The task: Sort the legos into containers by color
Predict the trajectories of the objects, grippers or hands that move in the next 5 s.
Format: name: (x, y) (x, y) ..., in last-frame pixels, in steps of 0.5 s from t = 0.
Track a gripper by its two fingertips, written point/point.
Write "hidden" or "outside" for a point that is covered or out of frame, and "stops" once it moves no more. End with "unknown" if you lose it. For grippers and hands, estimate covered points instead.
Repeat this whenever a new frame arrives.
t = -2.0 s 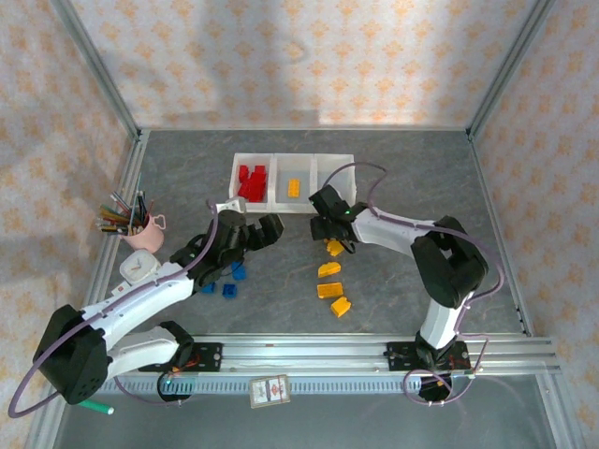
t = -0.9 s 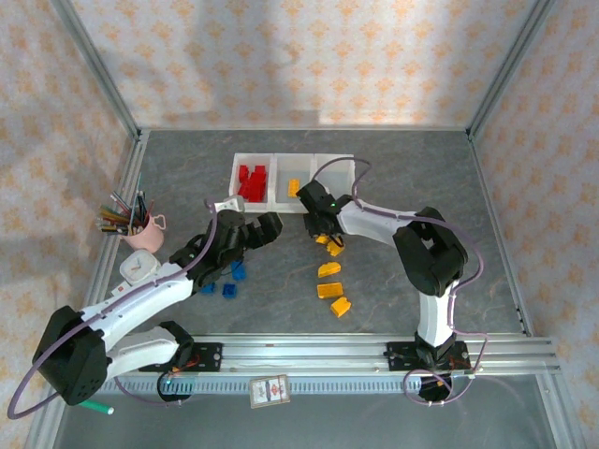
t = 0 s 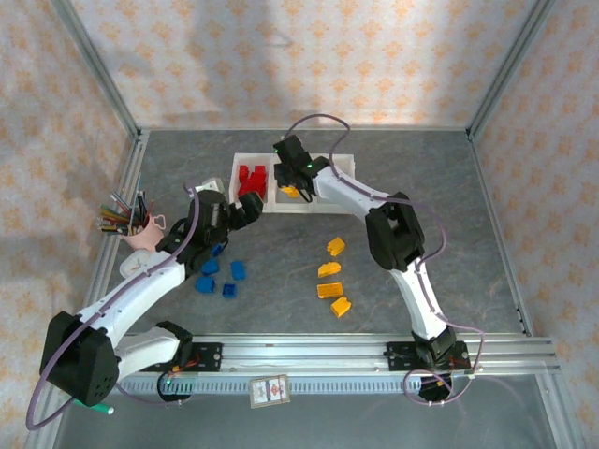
small yellow lego brick: (288, 189) (296, 196) stops
yellow lego brick: (335, 247) (335, 247) hidden hidden hidden hidden hidden hidden hidden (289, 177) (288, 173)
robot's left gripper: (228, 212)/(255, 198) (227, 210)/(254, 197) (239, 213)/(266, 201) (258, 229)/(284, 220) (261, 231)/(287, 221) (261, 231)/(287, 221) (259, 230)/(286, 220) (238, 216)/(265, 204) (223, 211)/(250, 197) (225, 212)/(251, 197) (229, 211)/(254, 197)
robot's right gripper: (284, 174)/(289, 173) (279, 174)/(290, 173) (304, 186)/(319, 185) (326, 228)/(347, 226) (325, 245)/(347, 243) (329, 245)/(346, 243) (326, 237)/(339, 235) (293, 186)/(306, 185) (287, 163)/(299, 163) (285, 167)/(303, 166) (296, 170)/(320, 169)

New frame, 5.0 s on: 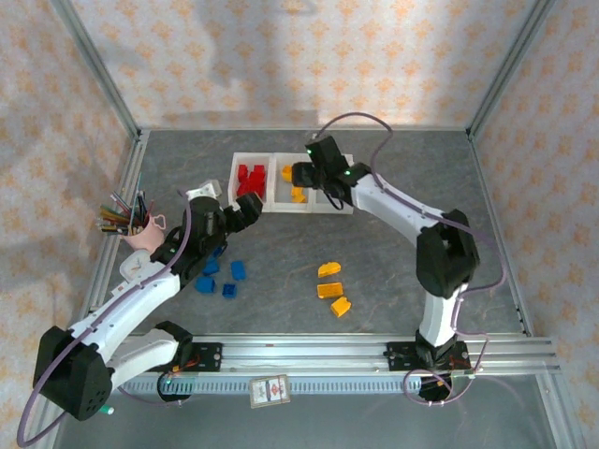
curved yellow lego brick: (328, 269) hidden hidden hidden hidden hidden hidden hidden (282, 189) stops
robot's left gripper: (230, 211)/(255, 198) (260, 231)/(286, 223) (258, 242)/(284, 231) (257, 242)/(282, 231) (255, 240)/(281, 229) (237, 221)/(264, 209) (227, 215)/(254, 202) (228, 214)/(256, 201) (231, 215)/(257, 203) (249, 240)/(276, 232) (248, 251)/(275, 243)
robot's right gripper: (299, 173)/(323, 173) (330, 230)/(357, 230) (314, 266)/(343, 262) (318, 269)/(340, 266) (315, 259)/(334, 256) (295, 203)/(314, 201) (287, 174)/(305, 172) (283, 169)/(306, 166) (305, 191)/(332, 189) (318, 259)/(348, 256) (313, 282)/(343, 280)

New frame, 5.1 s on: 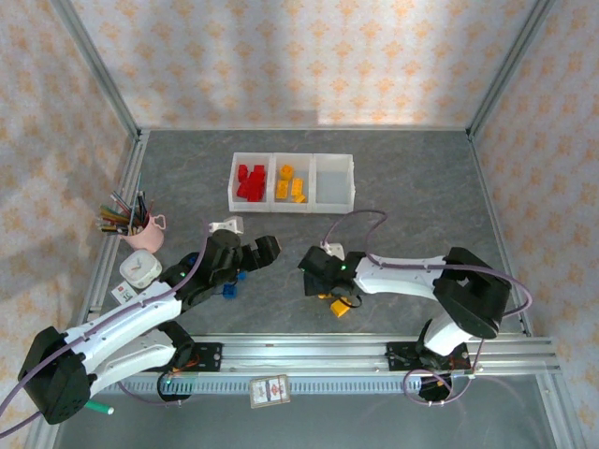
long yellow lego brick: (329, 290) (329, 290) hidden hidden hidden (299, 185) stops
robot's left gripper: (248, 251)/(275, 243) (248, 253)/(275, 244) (236, 237)/(264, 226) (225, 223)/(253, 210) (226, 221)/(254, 208) (232, 222)/(259, 211) (250, 240)/(277, 231) (254, 252)/(280, 244) (254, 253)/(280, 246) (253, 254)/(280, 246) (238, 234)/(266, 224)
robot's right gripper: (314, 284)/(342, 282) (319, 284)/(339, 283) (300, 228)/(320, 227) (285, 178)/(305, 177) (279, 177)/(304, 173) (297, 187)/(325, 185) (312, 245)/(342, 239) (324, 295)/(351, 288) (330, 307)/(351, 301) (332, 305)/(347, 301) (304, 243)/(319, 241)

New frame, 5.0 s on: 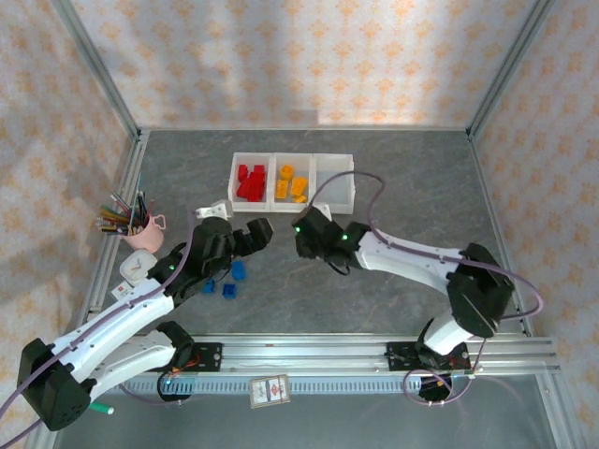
blue lego brick: (238, 270) (238, 270) (238, 270) (238, 270) (238, 270) hidden hidden hidden (271, 249) hidden hidden
robot's left gripper: (238, 233)/(266, 224) (227, 220)/(256, 209) (224, 218)/(253, 207) (211, 221)/(240, 208) (194, 233)/(223, 217) (187, 241)/(216, 223) (187, 242)/(216, 224) (187, 242)/(216, 224) (204, 236)/(232, 220) (225, 225)/(253, 212) (227, 218)/(255, 206)
robot's right gripper: (304, 242)/(319, 240) (287, 180)/(301, 179) (281, 175)/(302, 172) (262, 210)/(286, 202) (238, 258)/(263, 246) (227, 264)/(248, 254) (231, 266)/(243, 260) (239, 264)/(250, 259) (277, 221)/(288, 220) (328, 170)/(339, 172) (322, 167)/(338, 168)

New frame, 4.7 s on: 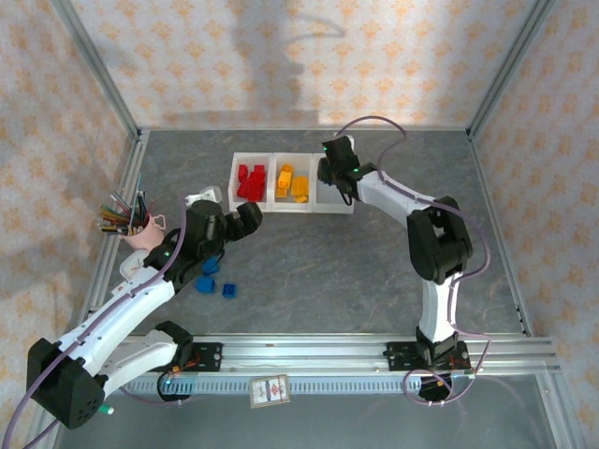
blue lego brick: hidden (214, 247) (214, 247) hidden hidden hidden hidden hidden hidden (341, 195) (341, 195)
robot's left gripper: (227, 221)/(255, 208) (223, 217)/(251, 204) (201, 227)/(230, 212) (182, 239)/(211, 221) (176, 242)/(204, 222) (176, 243)/(204, 222) (178, 242)/(207, 222) (205, 225)/(233, 211) (230, 217)/(258, 207) (230, 216)/(258, 205) (216, 216)/(245, 204)
robot's right gripper: (325, 168)/(338, 169) (315, 172)/(334, 172) (265, 213)/(286, 206) (222, 245)/(242, 233) (205, 248)/(224, 235) (207, 249)/(220, 240) (222, 248)/(230, 243) (280, 214)/(289, 212) (327, 180)/(337, 181) (325, 177)/(340, 178) (294, 193)/(314, 191)

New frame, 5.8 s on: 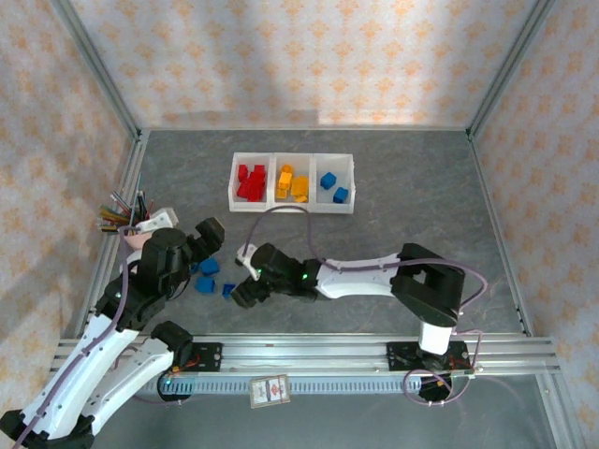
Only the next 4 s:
small blue lego brick: (229, 291) (229, 291) hidden hidden hidden hidden (325, 193) (324, 198) (324, 198)
robot's left gripper: (185, 240)/(214, 223) (175, 247)/(204, 228) (173, 247)/(203, 228) (176, 245)/(206, 226) (199, 229)/(228, 213) (227, 218)/(256, 207) (229, 214)/(257, 204) (217, 220)/(245, 208) (193, 234)/(221, 218)
robot's right gripper: (236, 291)/(253, 271) (221, 300)/(237, 278) (224, 293)/(234, 279) (234, 283)/(240, 276) (287, 213)/(296, 210) (323, 168)/(332, 169) (321, 169)/(337, 170) (294, 191)/(313, 188) (244, 229)/(265, 218)

